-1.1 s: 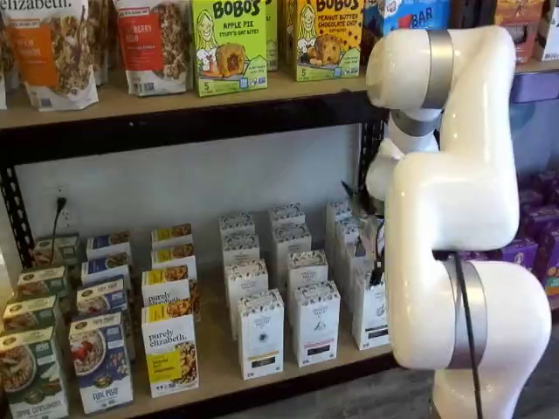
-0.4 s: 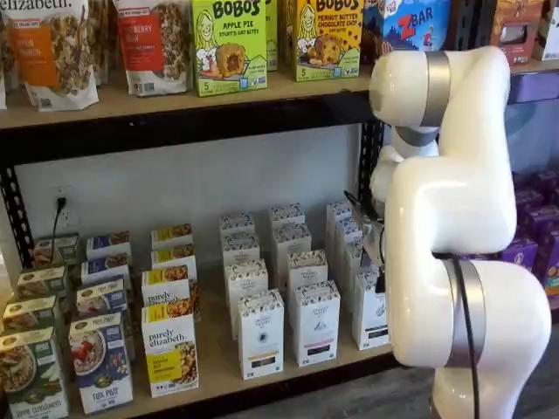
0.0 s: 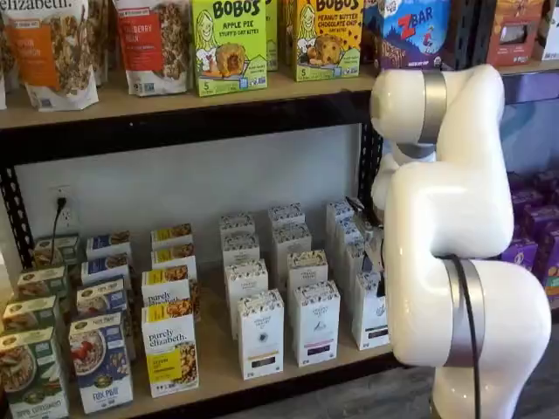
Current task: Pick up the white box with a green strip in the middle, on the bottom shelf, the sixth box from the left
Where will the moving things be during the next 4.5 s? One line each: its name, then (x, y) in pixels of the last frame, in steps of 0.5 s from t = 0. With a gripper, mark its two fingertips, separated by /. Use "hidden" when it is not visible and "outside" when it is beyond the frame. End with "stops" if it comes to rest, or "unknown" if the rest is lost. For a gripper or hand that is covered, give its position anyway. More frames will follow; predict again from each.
robot gripper: (381, 297)/(369, 276) (381, 302)/(370, 281) (381, 308)/(369, 288) (379, 310)/(371, 295) (377, 309)/(371, 298) (377, 310)/(370, 298) (377, 313)/(371, 301) (376, 317)/(370, 304) (375, 315)/(369, 302) (374, 311)/(368, 298)

